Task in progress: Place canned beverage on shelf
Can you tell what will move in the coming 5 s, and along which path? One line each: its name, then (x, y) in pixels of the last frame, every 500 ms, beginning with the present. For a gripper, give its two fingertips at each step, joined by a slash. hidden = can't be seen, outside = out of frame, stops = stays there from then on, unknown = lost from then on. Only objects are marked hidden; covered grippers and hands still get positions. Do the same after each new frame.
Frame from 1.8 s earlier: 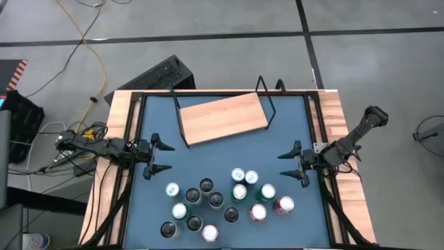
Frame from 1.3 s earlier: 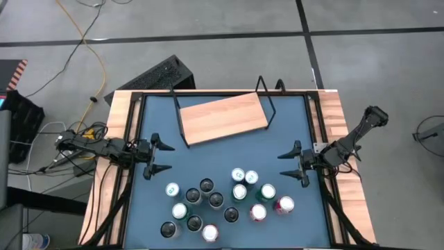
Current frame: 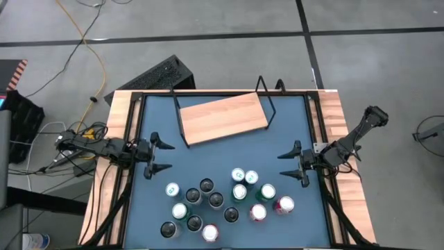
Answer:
robot's left gripper: (174, 150)/(172, 166) (173, 144)/(168, 154) (170, 134)/(168, 138) (170, 133)/(168, 135) (164, 127)/(155, 129) (153, 117)/(143, 122) (156, 119)/(147, 125) (158, 121)/(151, 127) (160, 123)/(153, 128) stops
robot's right gripper: (280, 172)/(278, 158) (278, 168)/(278, 153) (280, 166)/(279, 152) (284, 160)/(280, 151) (289, 140)/(284, 135) (282, 138)/(283, 123) (265, 162)/(266, 144) (253, 185)/(253, 168) (249, 184)/(249, 169) (250, 184)/(250, 169) (247, 186)/(248, 172)

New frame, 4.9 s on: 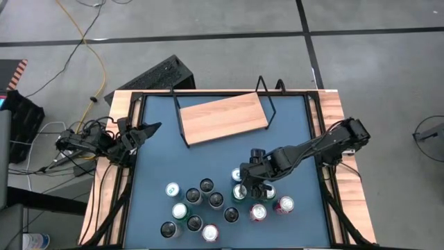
slim blue and silver can: hidden hidden hidden (251, 164) (230, 125) (208, 112) (205, 115) (211, 120) (216, 126) stops
robot's right gripper: (248, 186)/(248, 171) (251, 184)/(251, 172) (251, 182)/(251, 173) (257, 154)/(259, 144) (232, 117)/(234, 107) (206, 111)/(206, 102) (211, 119)/(209, 110) (218, 125)/(215, 116) (216, 125)/(213, 113) (217, 115)/(216, 103) (225, 106)/(225, 106)

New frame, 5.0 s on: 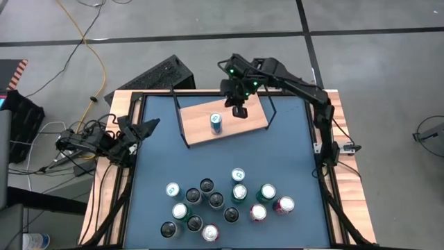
slim blue and silver can: (216, 124) (216, 124) (216, 124) (215, 124) (212, 122) (207, 119) (201, 115) (200, 113) stops
robot's right gripper: (225, 106)/(225, 106) (258, 87)/(258, 87) (240, 109)/(240, 109) (227, 125)/(227, 125) (220, 127)/(220, 127) (210, 124)/(210, 124) (204, 118)/(204, 118) (209, 114)/(209, 114) (205, 111)/(205, 111) stops

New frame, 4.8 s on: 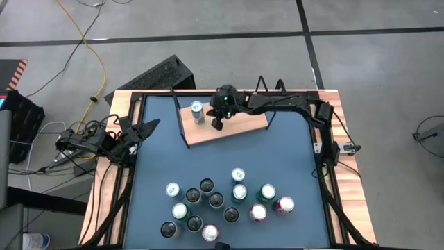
robot's right gripper: (207, 114)/(207, 114) (206, 109)/(206, 109) (205, 111)/(205, 111) (205, 116)/(205, 116) (203, 116)/(203, 116) (202, 113)/(202, 113) (208, 114)/(208, 114) (203, 114)/(203, 114) (201, 113)/(201, 113) (199, 117)/(199, 117) (198, 112)/(198, 112)

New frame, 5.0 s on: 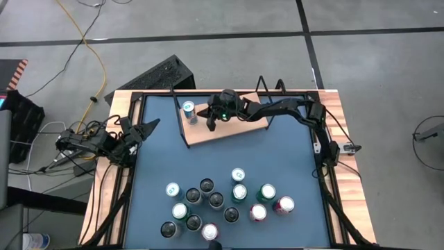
robot's left gripper: (159, 119)/(158, 121) (159, 119)/(158, 121) (160, 119)/(158, 121) (160, 119)/(158, 121) (160, 119)/(159, 121) (160, 120)/(159, 122) (159, 114)/(161, 120) (173, 104)/(183, 117) (186, 94)/(190, 108) (186, 96)/(187, 111) (187, 100)/(188, 114)
robot's right gripper: (198, 112)/(198, 112) (197, 114)/(197, 114) (194, 121)/(194, 121) (195, 110)/(195, 110) (193, 121)/(193, 121) (195, 112)/(195, 112) (202, 110)/(202, 110) (227, 91)/(227, 91) (239, 90)/(239, 90) (240, 93)/(240, 93) (240, 93)/(240, 93)

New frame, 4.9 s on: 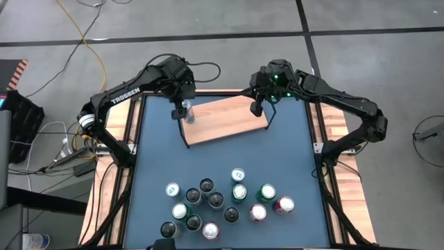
robot's left gripper: (186, 99)/(187, 113) (186, 102)/(187, 116) (188, 103)/(189, 112) (185, 98)/(187, 107) (185, 98)/(188, 107) (185, 97)/(188, 107) (184, 96)/(189, 107) (183, 94)/(187, 106) (193, 91)/(196, 104) (188, 94)/(190, 106) (188, 95)/(188, 108)

